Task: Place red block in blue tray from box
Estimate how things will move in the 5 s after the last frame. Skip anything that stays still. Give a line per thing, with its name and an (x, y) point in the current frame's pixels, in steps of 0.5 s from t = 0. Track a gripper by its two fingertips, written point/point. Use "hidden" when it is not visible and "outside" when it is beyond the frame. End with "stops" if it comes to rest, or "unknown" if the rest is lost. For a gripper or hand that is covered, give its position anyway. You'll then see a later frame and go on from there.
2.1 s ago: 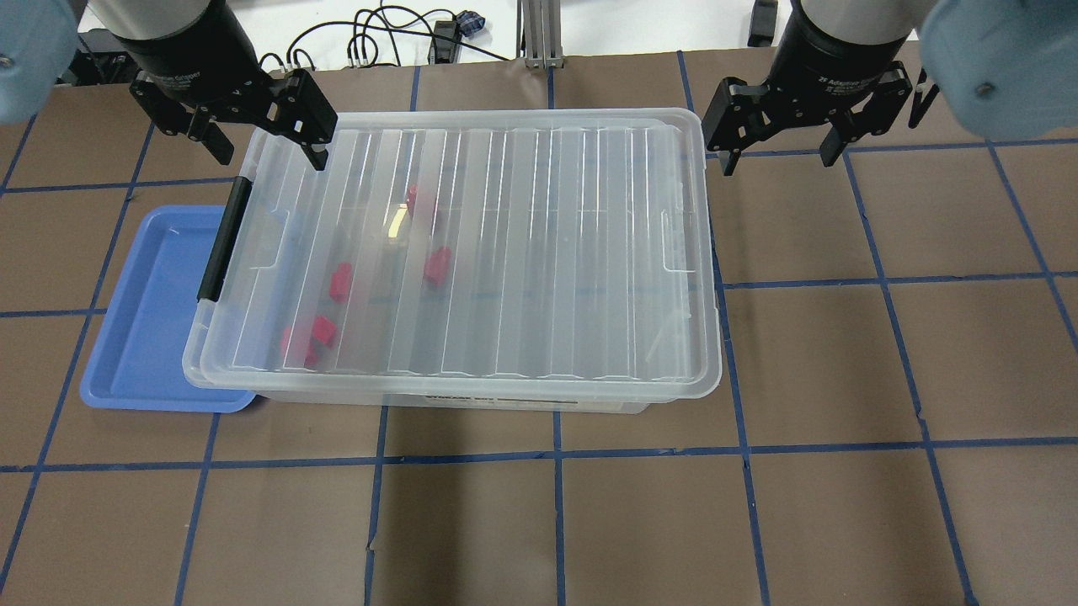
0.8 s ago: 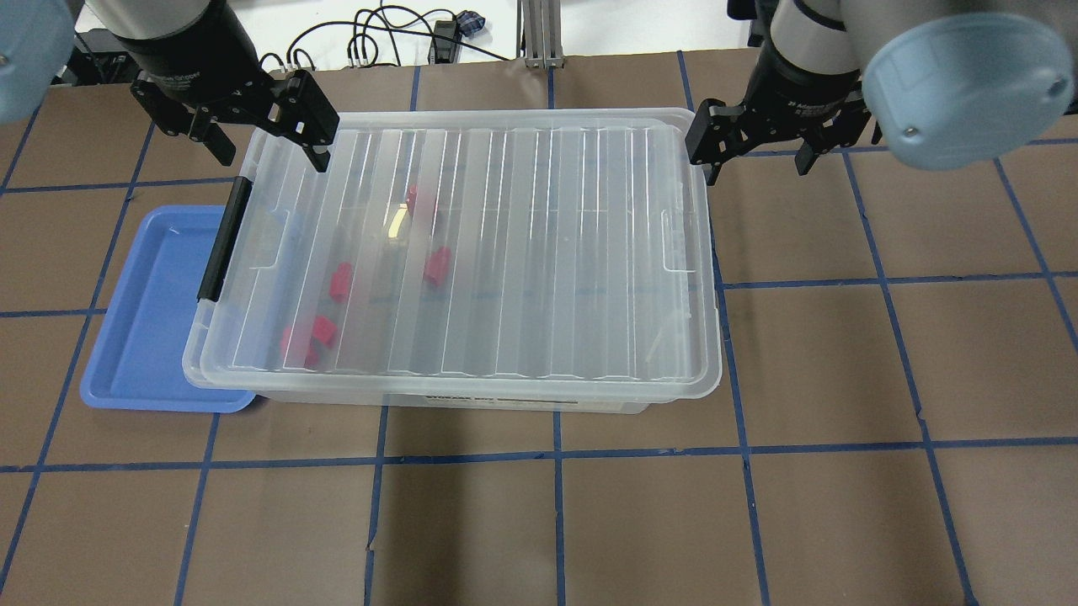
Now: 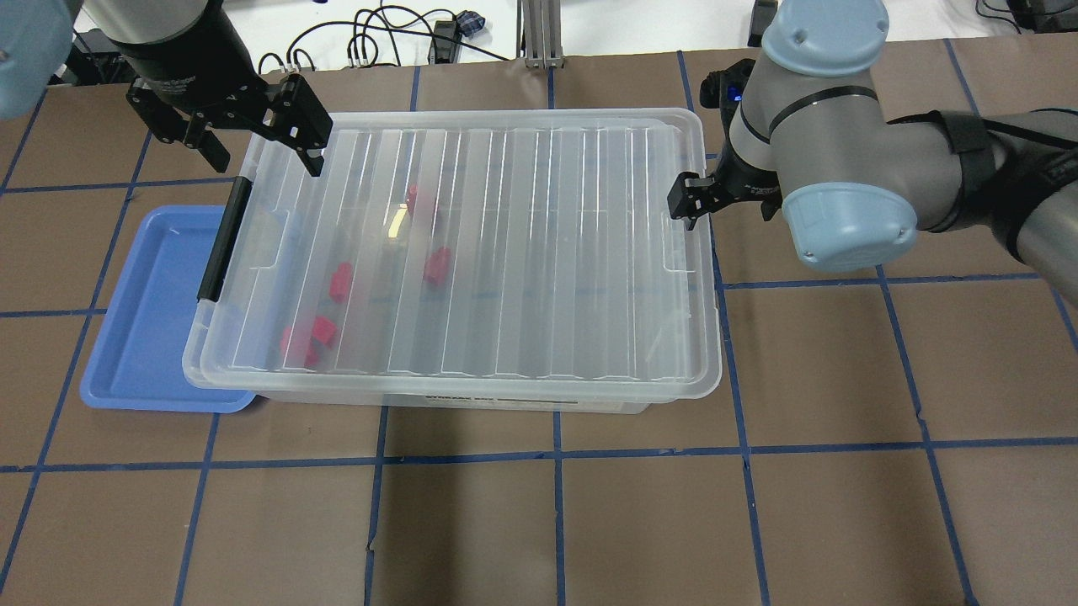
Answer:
clear plastic box lid: (470, 246) (514, 242) (572, 241) (617, 241) (630, 241) stops
robot's left gripper: (230, 166)/(316, 169) (230, 165)/(316, 168) (233, 166)/(319, 169) (240, 181)/(324, 185) (268, 195)/(342, 201) (289, 221)/(355, 225) (297, 241)/(360, 243) (306, 257)/(367, 253) (317, 285)/(375, 281) (325, 291)/(379, 289) (339, 296)/(372, 294)
robot's right gripper: (693, 220)/(763, 213) (737, 217)/(810, 207) (800, 206)/(877, 197) (854, 204)/(933, 193) (856, 196)/(937, 184) (775, 177)/(863, 170) (750, 185)/(839, 182) (761, 182)/(851, 178) stops

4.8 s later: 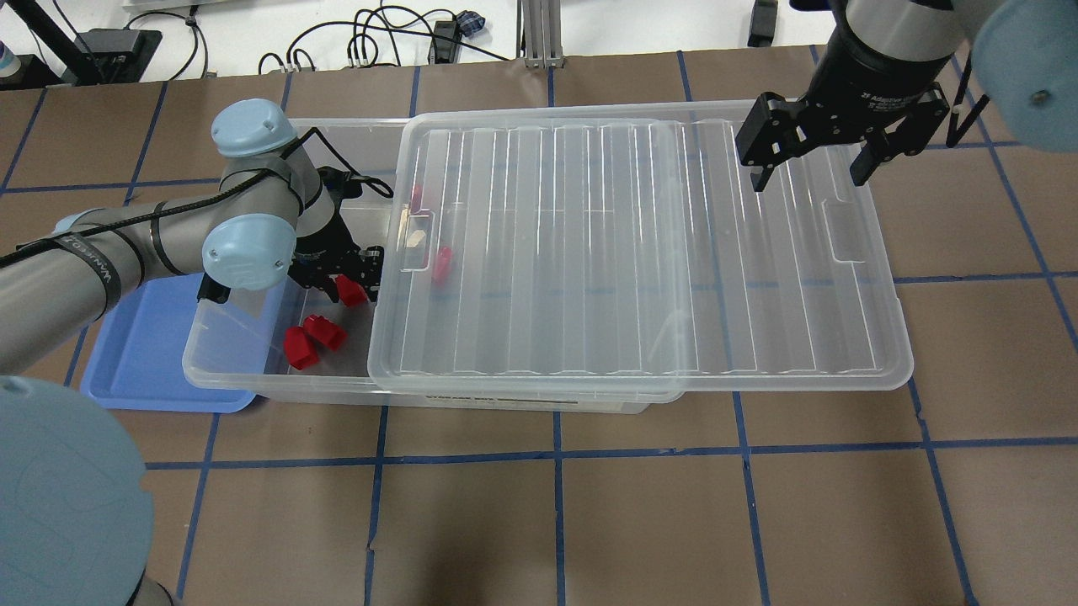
red block: (349, 288) (345, 272) (327, 240) (255, 213) (184, 185) (167, 207) (178, 237) (187, 252) (194, 272) stops
robot's left gripper: (338, 297)/(373, 296) (345, 289)/(364, 288) (325, 250)/(347, 249) (276, 199)/(300, 198) (174, 196)/(197, 197) (133, 230)/(153, 230) (162, 257)/(180, 257) (175, 273)/(193, 274) (126, 251)/(174, 255) (114, 191)/(184, 196) (210, 177)/(295, 181)
robot's right gripper: (759, 183)/(849, 179) (760, 182)/(852, 179) (760, 180)/(851, 176) (760, 180)/(850, 176) (762, 179)/(854, 175) (763, 180)/(855, 175) (762, 179)/(854, 175) (761, 178)/(852, 174) (761, 178)/(852, 174) (814, 167)/(906, 168) (900, 188)/(986, 190)

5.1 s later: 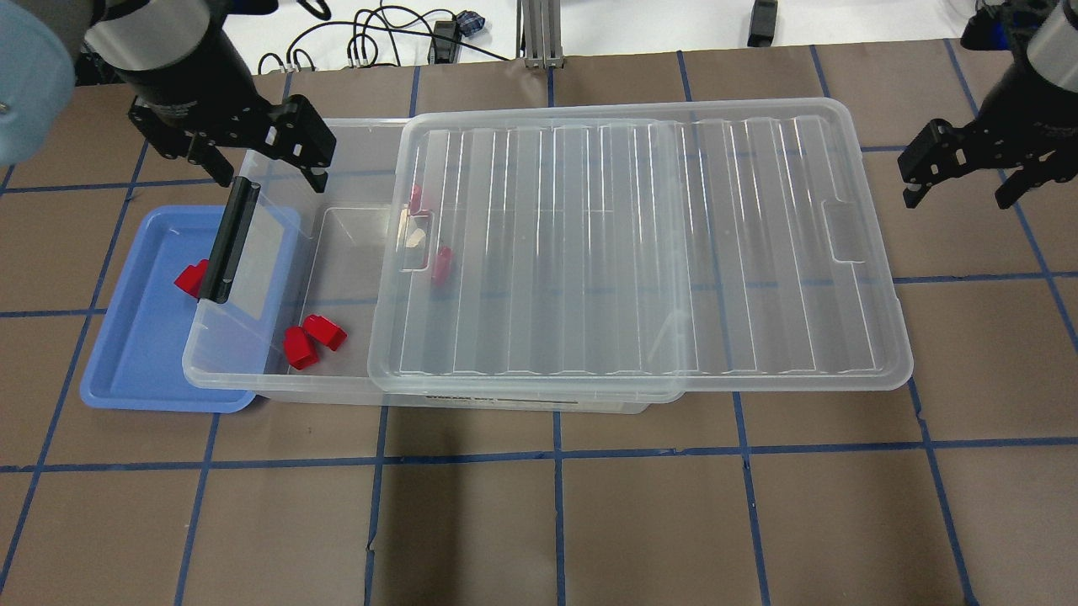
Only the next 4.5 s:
clear plastic box lid: (630, 241) (630, 241) (629, 241) (610, 241) (539, 242) (482, 244) stops
robot's left gripper: (232, 180)/(318, 184) (229, 172)/(316, 172) (212, 178)/(299, 175) (211, 179)/(298, 176) (209, 178)/(296, 176) (207, 178)/(295, 175) (206, 179)/(295, 173) (209, 178)/(297, 173) (226, 177)/(314, 174) (227, 178)/(316, 175)
robot's right gripper: (907, 200)/(992, 201) (906, 249)/(985, 251) (892, 255)/(971, 258) (865, 251)/(941, 256) (790, 243)/(864, 248) (732, 245)/(806, 247) (735, 229)/(812, 230) (751, 185)/(843, 183) (749, 174)/(842, 172) (748, 171)/(841, 169)

